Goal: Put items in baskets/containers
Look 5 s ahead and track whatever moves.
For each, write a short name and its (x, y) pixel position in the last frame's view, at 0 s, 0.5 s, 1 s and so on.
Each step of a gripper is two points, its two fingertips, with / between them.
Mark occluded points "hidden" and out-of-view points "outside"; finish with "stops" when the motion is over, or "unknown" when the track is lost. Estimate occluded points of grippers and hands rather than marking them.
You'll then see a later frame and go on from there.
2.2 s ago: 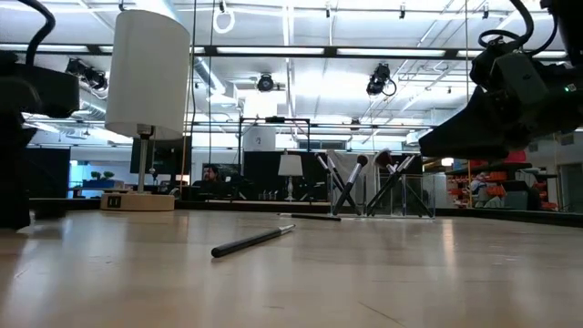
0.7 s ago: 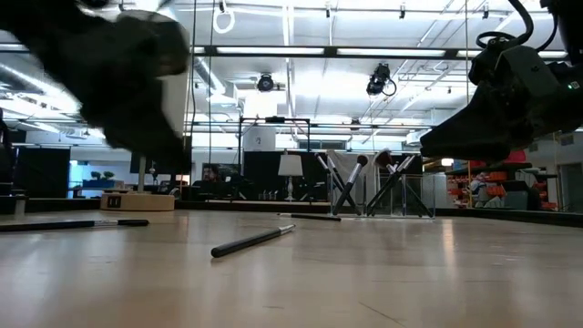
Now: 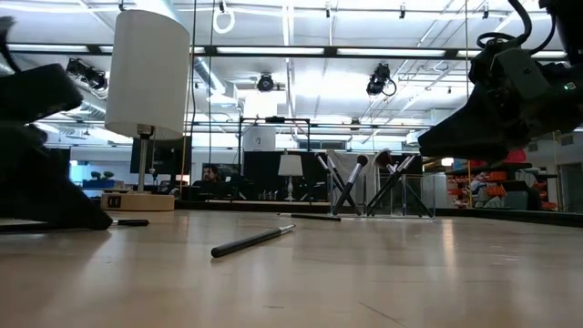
black makeup brush with long dark bristles: (69, 225) (75, 227) (110, 225) (145, 224) (165, 222) (169, 221) (167, 222) (174, 223) (189, 223) (204, 224) (207, 224)
robot's left gripper: (103, 218)/(106, 224) (99, 240)/(99, 241) (129, 210)/(129, 210) (200, 183)/(200, 184) (161, 212)/(141, 218) (179, 202)/(167, 203) (179, 223)/(163, 228) (174, 242)/(173, 242) (246, 172)/(246, 172) (214, 218)/(202, 220) (208, 239)/(202, 241)
robot's right gripper: (418, 142)/(420, 152) (418, 142)/(419, 151) (415, 123)/(414, 135) (416, 120)/(414, 133) (417, 124)/(415, 135) (416, 123)/(415, 135) (414, 124)/(413, 135) (414, 125)/(413, 136) (416, 118)/(413, 131) stops

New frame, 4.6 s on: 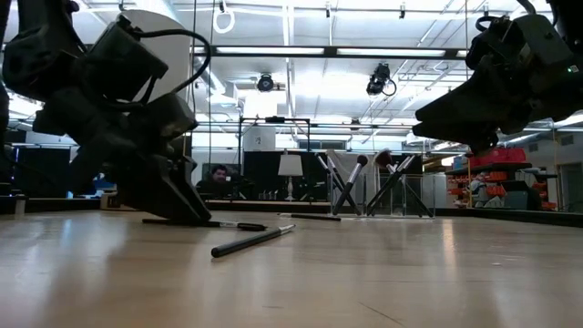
black makeup brush with long dark bristles: (204, 224) (208, 224) (210, 224) (210, 222) (235, 178) hidden hidden hidden (363, 57) (404, 70) (385, 135)
robot's left gripper: (208, 222)/(197, 226) (211, 245)/(206, 247) (209, 254)/(208, 255) (225, 229)/(224, 229) (262, 191)/(261, 191) (317, 71)/(317, 69) (342, 22)/(342, 21) (342, 23)/(342, 22) (347, 64)/(349, 53) (348, 88)/(354, 73) (351, 88)/(356, 73)
robot's right gripper: (416, 118)/(413, 131) (416, 118)/(413, 131) (416, 118)/(413, 131) (414, 110)/(411, 124) (417, 109)/(412, 124) (366, 122)/(366, 130) (346, 39)/(350, 55) (339, 6)/(342, 21) (374, 23)/(375, 24) (404, 51)/(405, 52) (380, 125)/(381, 126)

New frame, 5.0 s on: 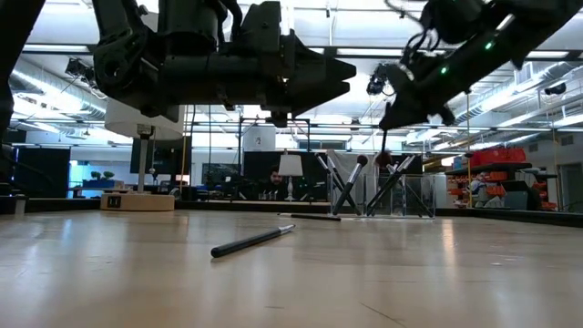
black makeup brush with long dark bristles: (385, 135) (371, 162) (391, 177) stops
flat black makeup brush with silver ferrule: (253, 241) (253, 241) (253, 241) (253, 241) (253, 241) (253, 241) (235, 236) (216, 232) (194, 230) (161, 227) (159, 224)
robot's left gripper: (351, 88)/(356, 73) (350, 92)/(356, 78) (351, 92)/(356, 78) (350, 101)/(355, 88) (288, 133)/(294, 126) (276, 210)/(287, 214) (265, 228)/(278, 226) (225, 213)/(232, 218) (188, 201)/(201, 200) (182, 236)/(195, 241) (185, 248)/(186, 248)
robot's right gripper: (380, 125)/(381, 126) (366, 143)/(369, 144) (377, 118)/(389, 126) (407, 45)/(403, 65) (441, 86)/(430, 100) (434, 94)/(424, 104) stops

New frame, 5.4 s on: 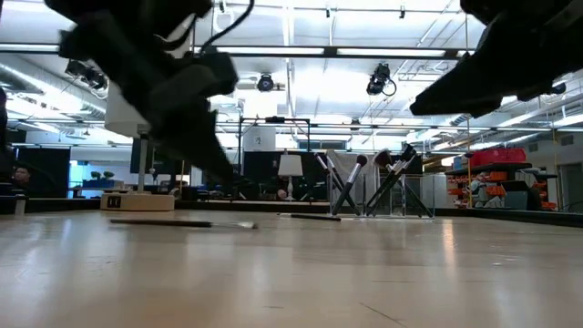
flat black makeup brush with silver ferrule: (184, 223) (195, 225) (197, 226) (201, 226) (238, 192) (300, 113) (323, 82) (363, 87) (408, 115) (418, 153) (395, 177)
robot's left gripper: (231, 185)/(231, 184) (235, 185)/(230, 184) (187, 234)/(174, 238) (195, 257)/(193, 257) (240, 201)/(239, 201) (314, 109)/(314, 108) (333, 78)/(333, 77) (332, 91)/(333, 84) (326, 128)/(330, 116) stops
robot's right gripper: (416, 105)/(412, 112) (407, 139)/(403, 143) (403, 136)/(400, 140) (400, 123)/(396, 128) (399, 112)/(394, 118) (358, 137)/(362, 143) (340, 52)/(344, 63) (363, 67)/(364, 67) (428, 82)/(428, 82) (411, 124)/(412, 125) (407, 141)/(411, 143)

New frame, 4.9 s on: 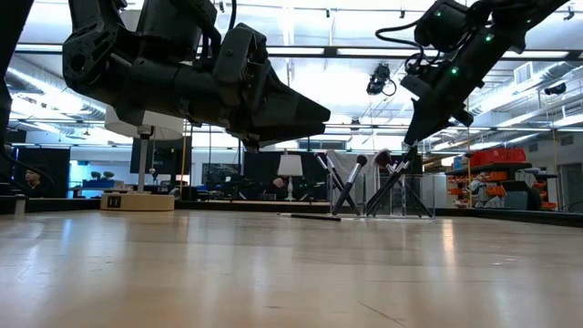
thin black makeup brush with small tip: (310, 217) (310, 217) (310, 217) (310, 217) (310, 217) (310, 217) (313, 217) (324, 219) (344, 223) (363, 228) (382, 231)
robot's left gripper: (325, 131)/(329, 119) (323, 139)/(327, 129) (322, 140)/(326, 130) (288, 169)/(301, 164) (281, 193)/(292, 192) (284, 192)/(291, 193) (300, 217)/(304, 221) (301, 240)/(299, 242) (314, 244)/(314, 245) (350, 219)/(350, 219) (356, 210)/(356, 210)
robot's right gripper: (407, 141)/(409, 142) (405, 128)/(417, 132) (397, 78)/(401, 90) (447, 136)/(442, 148) (423, 154)/(420, 161) (419, 154)/(416, 160) (410, 151)/(409, 158) (410, 150)/(409, 157) (402, 169)/(401, 172) (391, 220)/(389, 217) (393, 216)/(392, 216)

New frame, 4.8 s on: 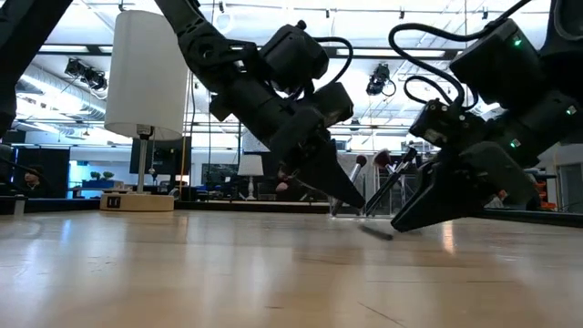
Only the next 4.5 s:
thin black makeup brush with small tip: (374, 231) (393, 231) (412, 231) (431, 231) (442, 231) (452, 231) (477, 231) (426, 81) (455, 87) (537, 196)
robot's left gripper: (361, 206)/(361, 206) (335, 226)/(335, 226) (332, 227)/(332, 227) (332, 227)/(333, 227) (332, 227)/(333, 227) (333, 226)/(333, 227) (332, 227)/(332, 227) (395, 160)/(401, 160) (442, 8)/outside (425, 88)/(425, 88)
robot's right gripper: (397, 227)/(393, 225) (393, 208)/(400, 221) (399, 220)/(407, 224) (407, 217)/(410, 217) (408, 195)/(410, 197) (407, 234)/(412, 232) (431, 229)/(431, 229) (383, 71)/(383, 71) outside outside

